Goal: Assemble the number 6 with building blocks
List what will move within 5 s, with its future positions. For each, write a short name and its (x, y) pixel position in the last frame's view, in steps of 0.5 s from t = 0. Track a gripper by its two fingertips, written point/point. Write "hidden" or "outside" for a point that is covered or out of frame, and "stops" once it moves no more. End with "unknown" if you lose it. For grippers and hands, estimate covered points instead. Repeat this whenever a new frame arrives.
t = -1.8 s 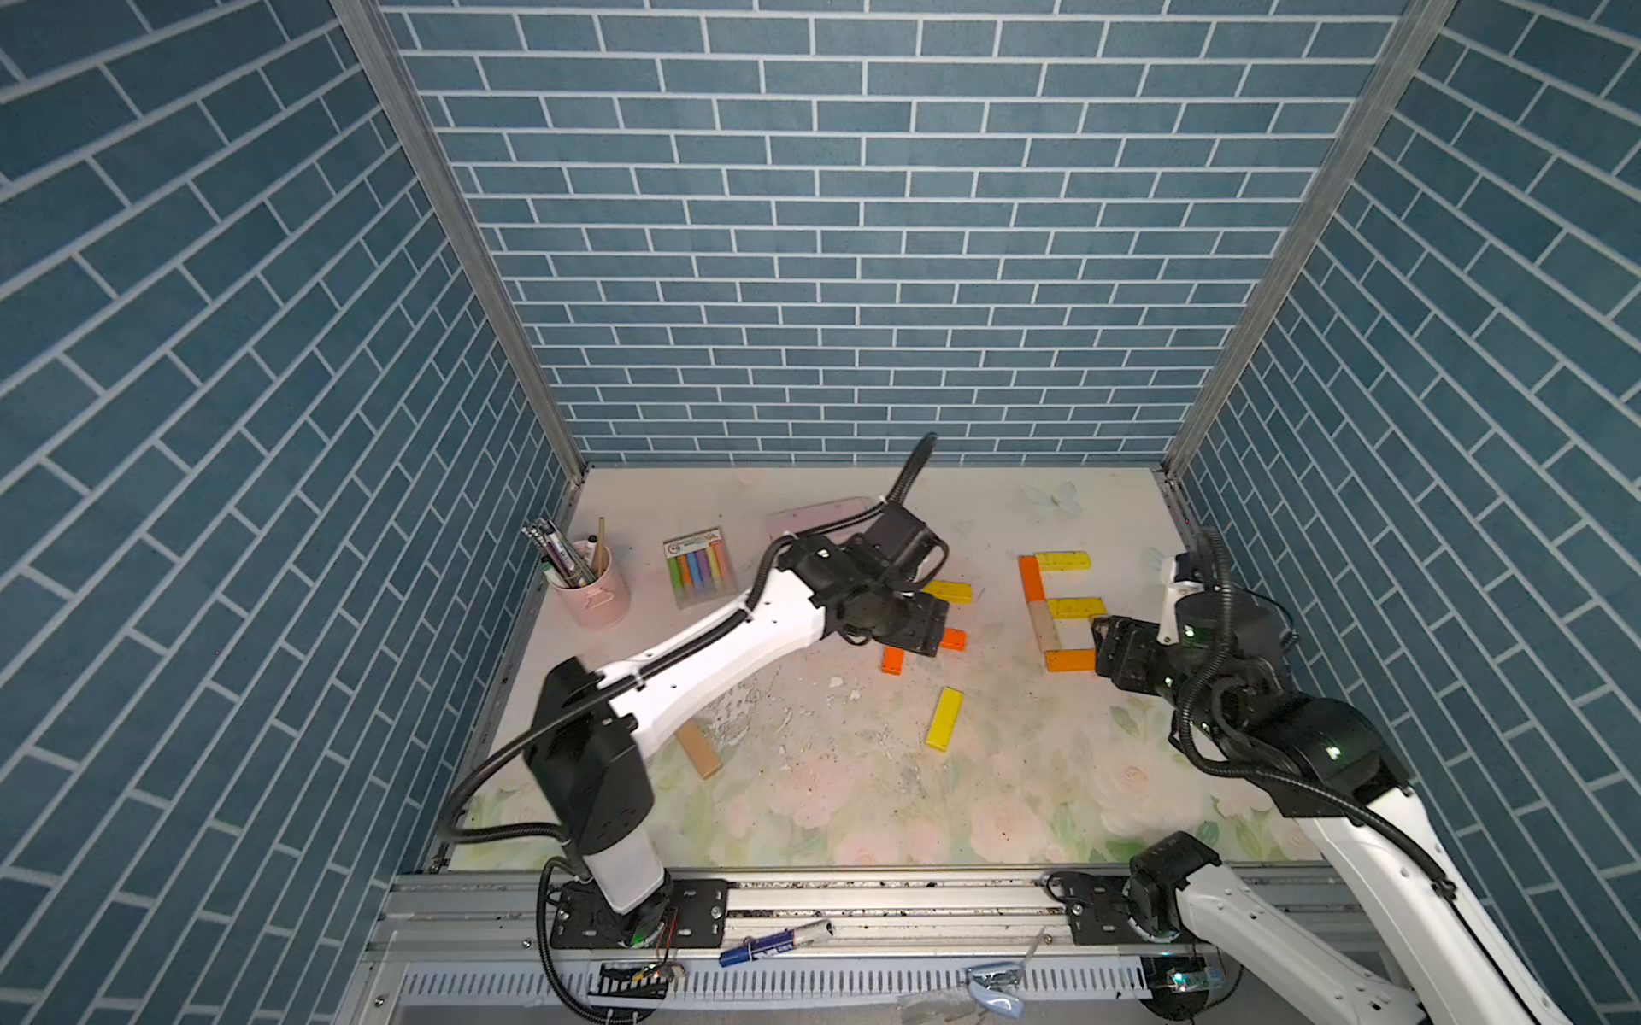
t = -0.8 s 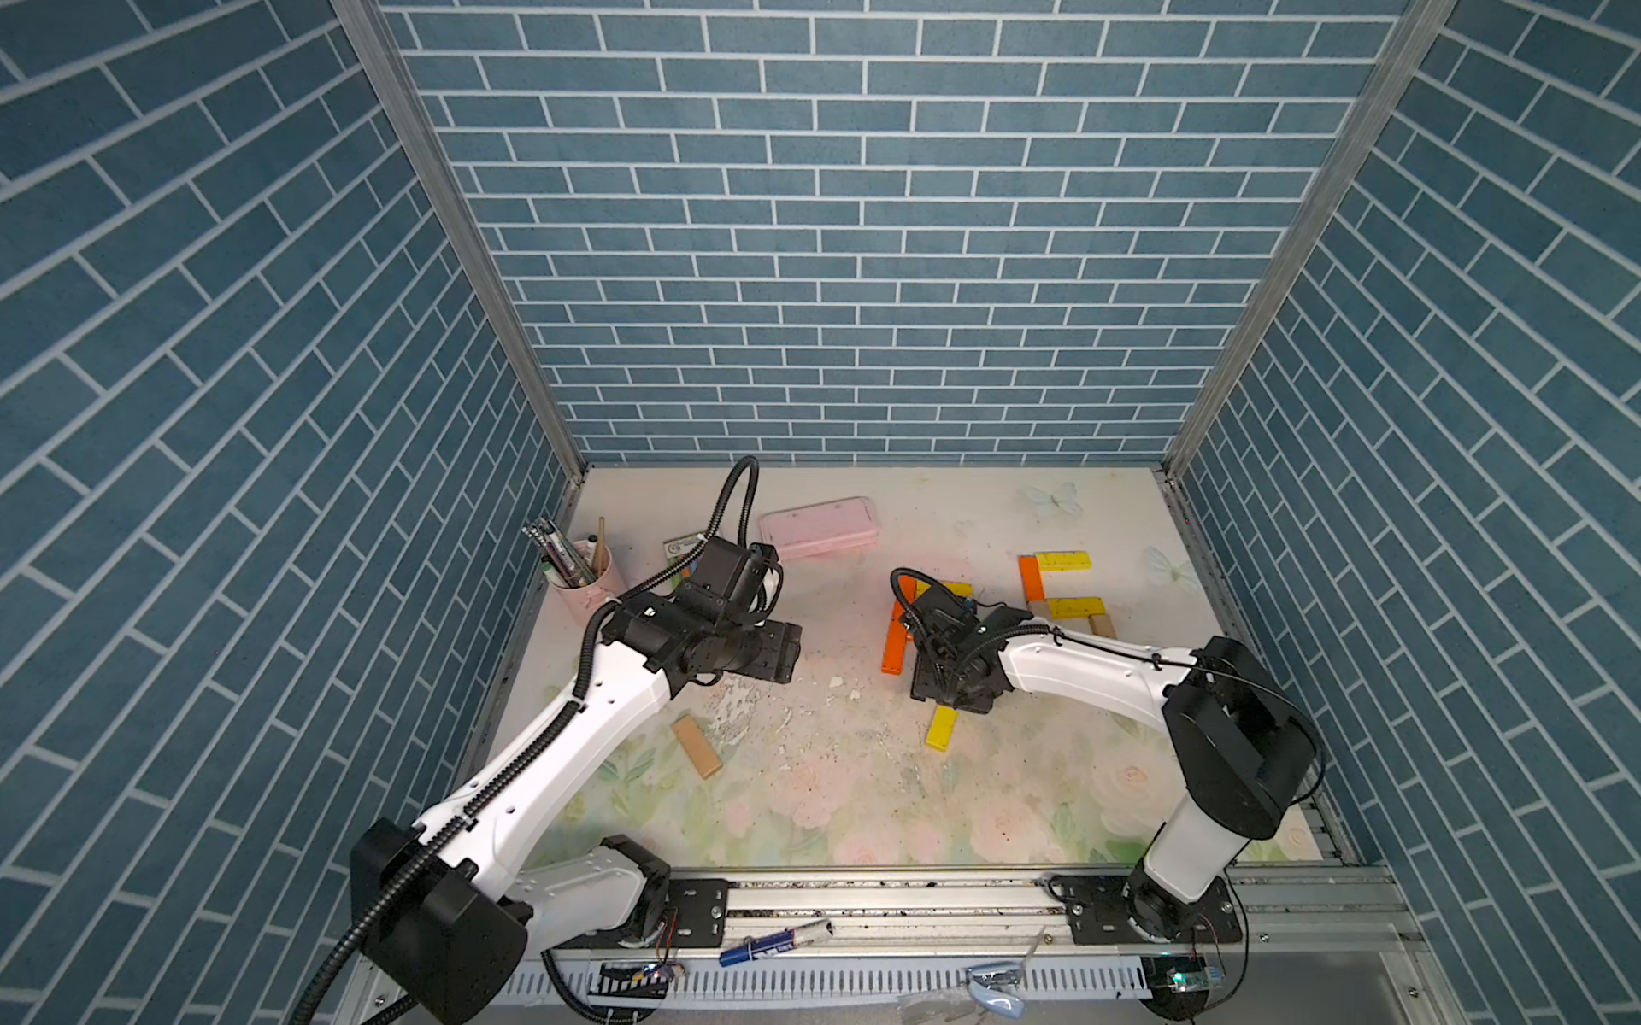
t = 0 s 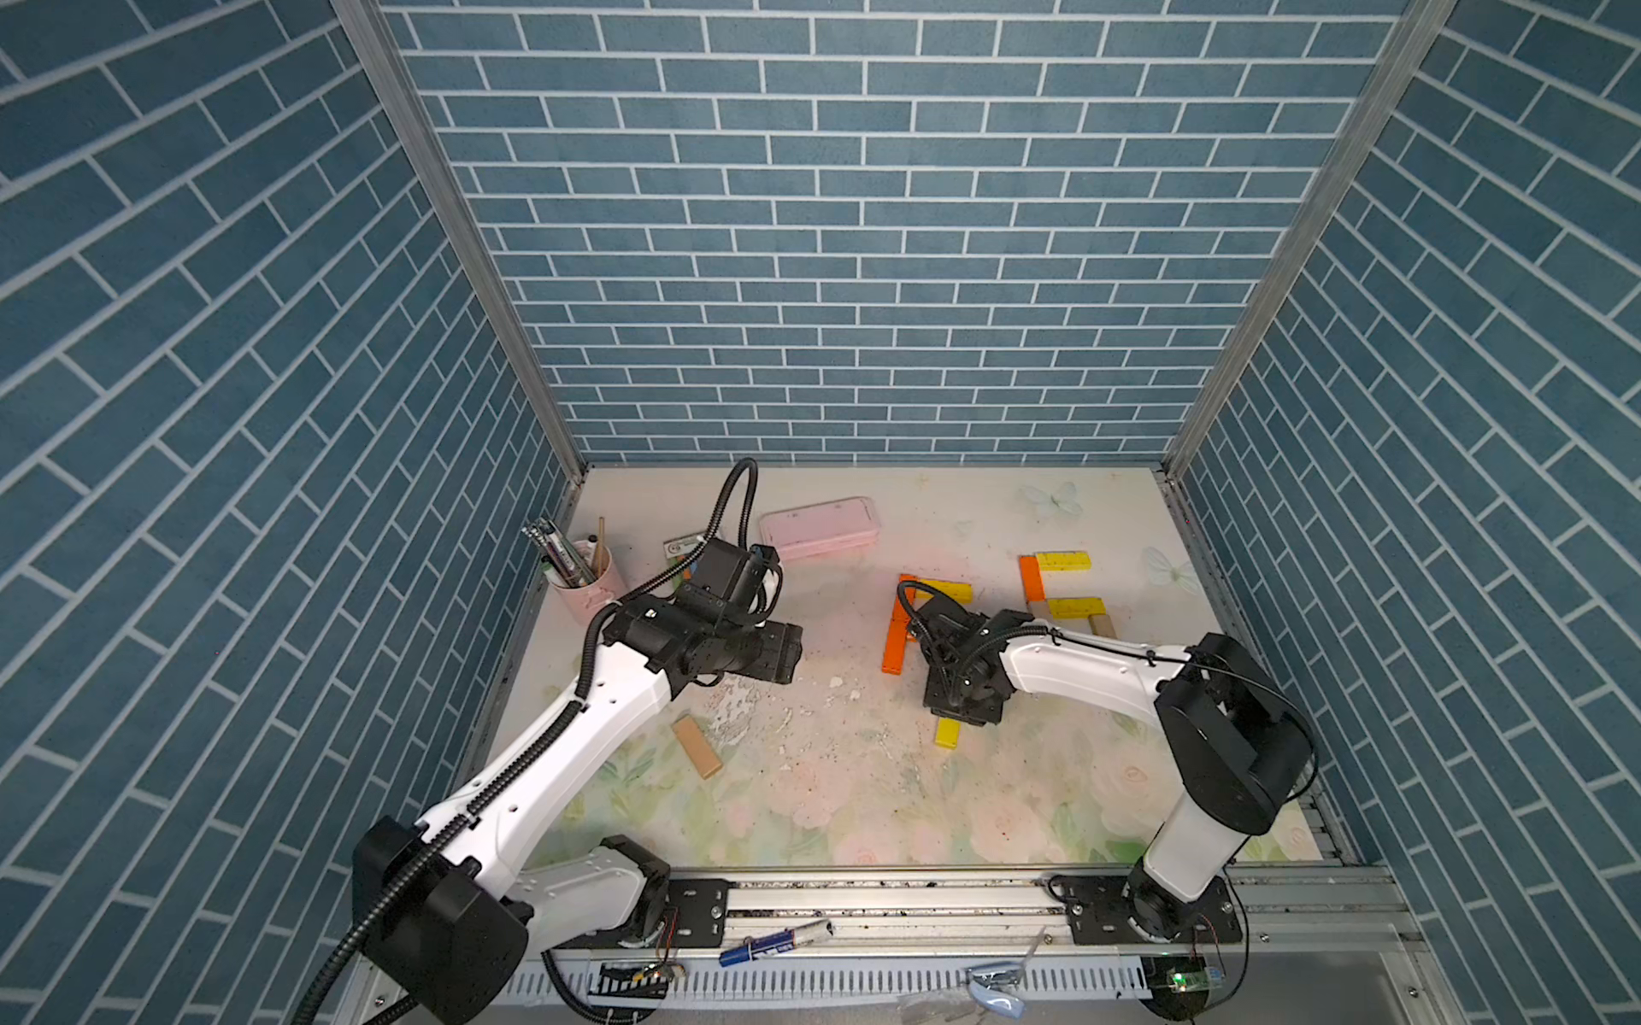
yellow block: (949, 717) (954, 697) (951, 684) stops
left gripper: (790, 682)/(797, 651) (795, 679)/(803, 648) (795, 674)/(803, 646) (795, 674)/(803, 644) (795, 674)/(803, 643) (795, 674)/(803, 643) (795, 674)/(803, 643) (795, 674)/(803, 643) (795, 674)/(803, 643) (787, 681)/(797, 651) (747, 715)/(771, 687)
right gripper: (933, 712)/(974, 720) (936, 692)/(977, 697) (936, 679)/(974, 684) (936, 677)/(974, 682) (936, 676)/(974, 681) (936, 675)/(974, 680) (936, 674)/(974, 679) (935, 673)/(974, 678) (934, 672)/(974, 677) (932, 671)/(970, 673) (926, 669)/(947, 658)

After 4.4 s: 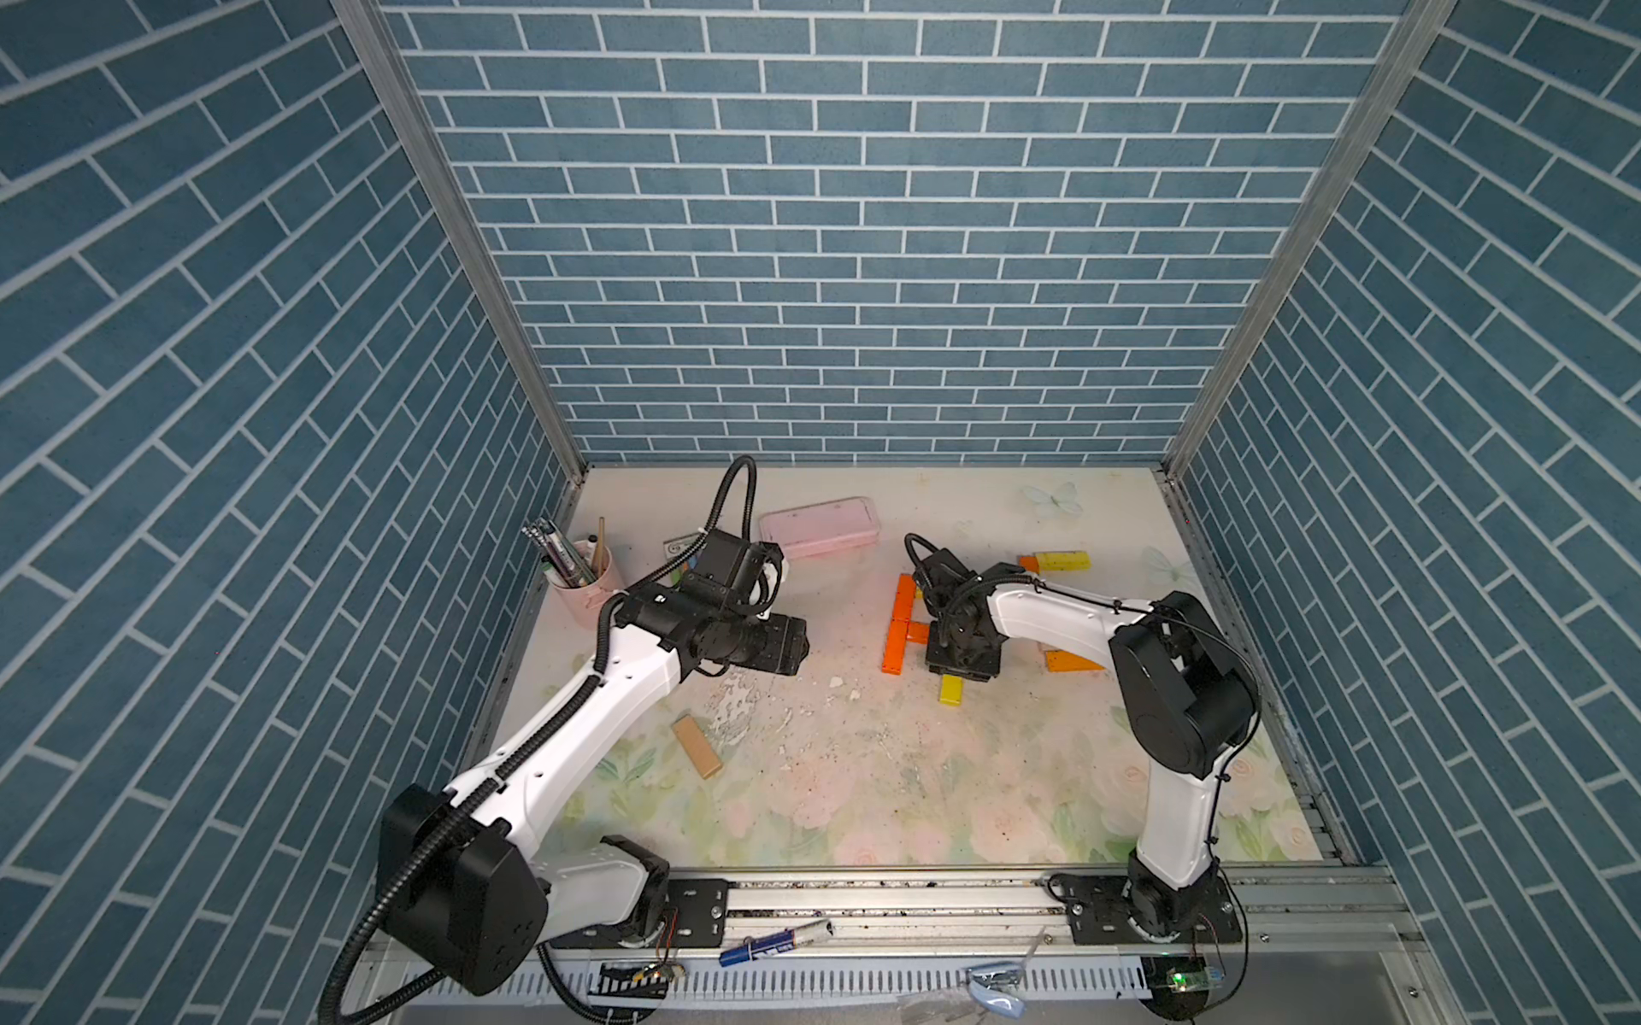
natural wood block: (697, 746) (697, 746) (697, 746) (704, 744) (740, 738) (802, 722) (815, 712) (815, 712) (817, 712) (820, 712) (854, 715)
left gripper: (795, 674)/(803, 643) (755, 708)/(776, 680) (714, 742)/(749, 716) (689, 767)/(735, 744) (722, 759)/(767, 736) (785, 743)/(826, 719) (775, 719)/(813, 694) (714, 679)/(736, 654) (682, 668)/(700, 645) stops
right gripper: (933, 671)/(974, 676) (927, 670)/(952, 661) (920, 668)/(929, 645) (920, 665)/(915, 632) (946, 657)/(941, 625) (964, 649)/(959, 618) (928, 663)/(932, 636) (837, 692)/(864, 676) (807, 711)/(844, 694) (805, 725)/(844, 705) (847, 737)/(874, 708)

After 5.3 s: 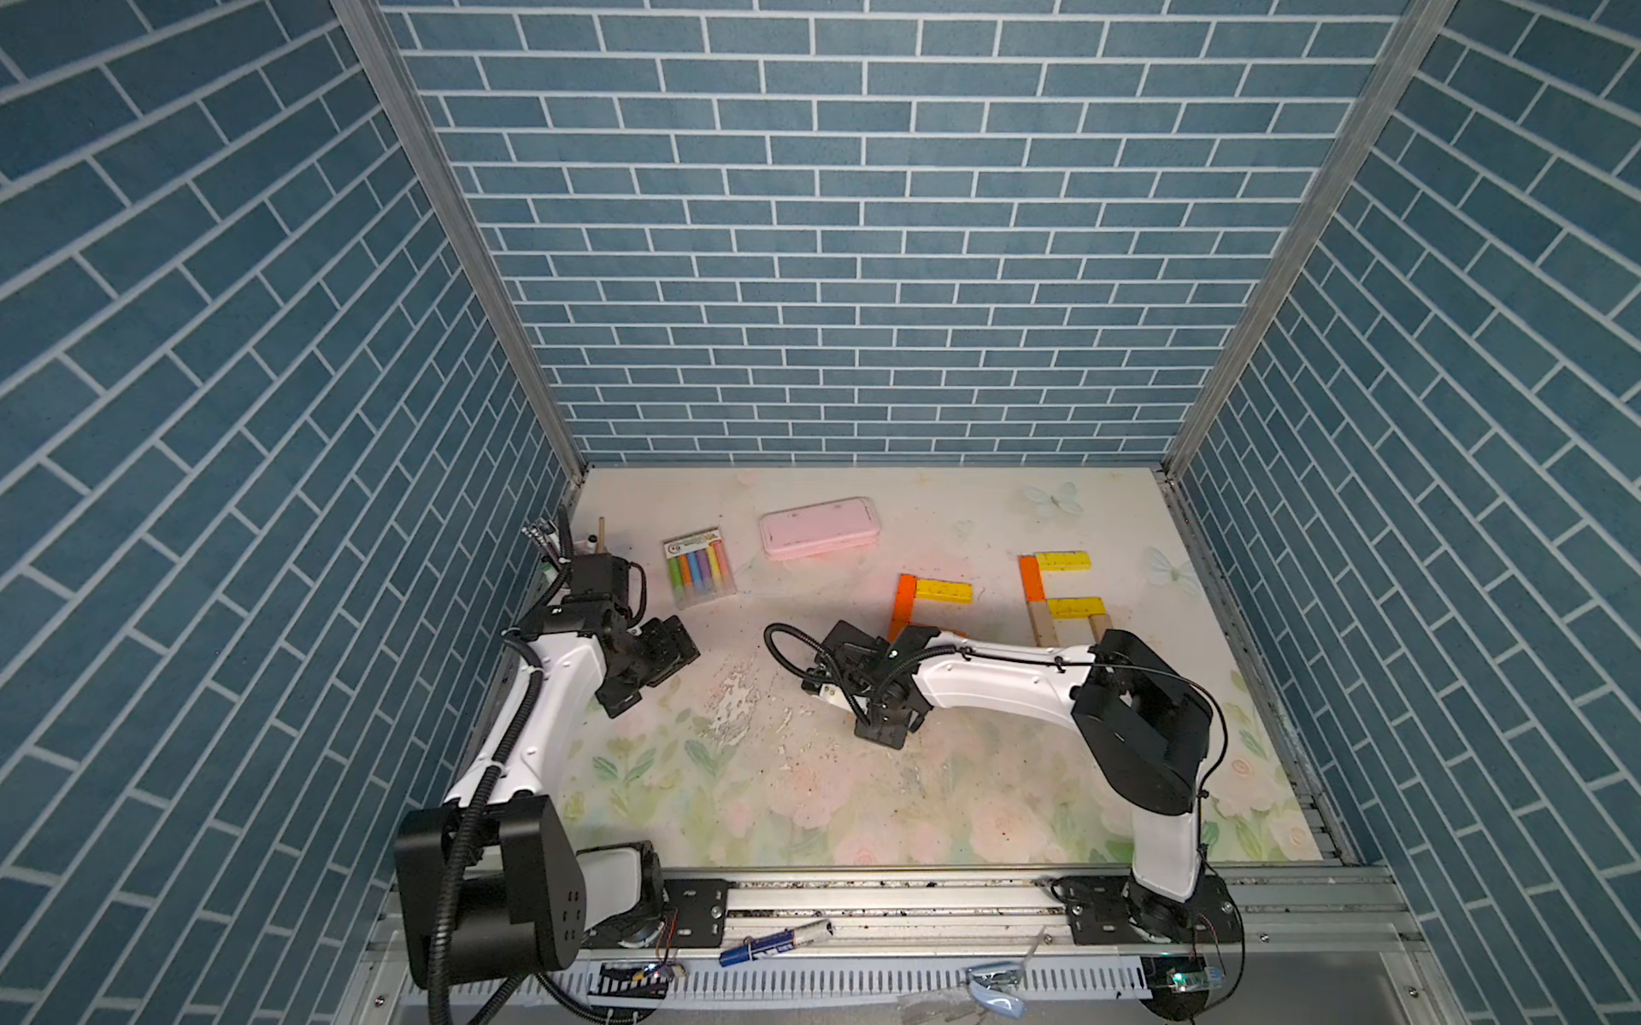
left gripper: (677, 674)/(695, 651) (692, 674)/(710, 651) (777, 707)/(795, 678) (862, 741)/(879, 705) (880, 733)/(898, 698) (886, 724)/(904, 688) (890, 719)/(908, 683) stops
right gripper: (874, 743)/(895, 710) (892, 733)/(905, 700) (949, 698)/(949, 662) (1005, 664)/(992, 625) stops

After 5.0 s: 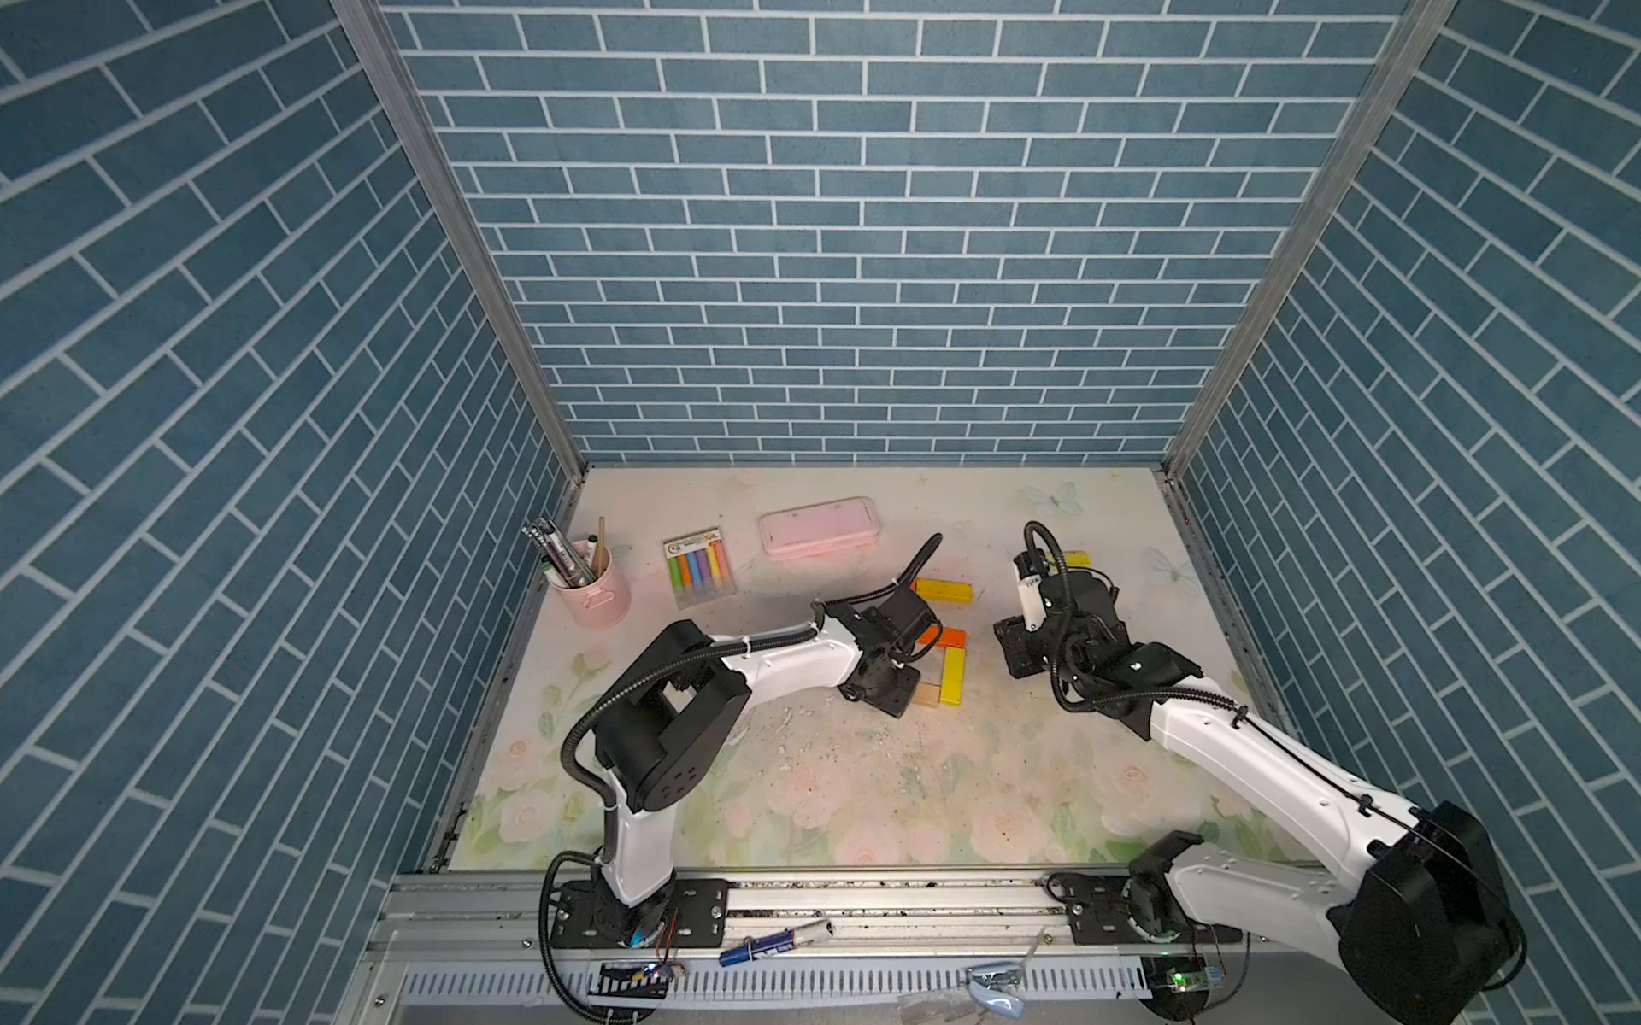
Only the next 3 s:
left gripper: (900, 715)/(915, 679) (900, 715)/(915, 679) (836, 695)/(854, 666) (772, 676)/(792, 653) (708, 656)/(731, 641) (701, 654)/(723, 639) (694, 651)/(714, 638)
right gripper: (1010, 674)/(997, 635) (1010, 674)/(997, 635) (1040, 668)/(1035, 633) (1070, 662)/(1073, 630) (1100, 656)/(1110, 628) (1098, 650)/(1109, 621) (1095, 644)/(1108, 614)

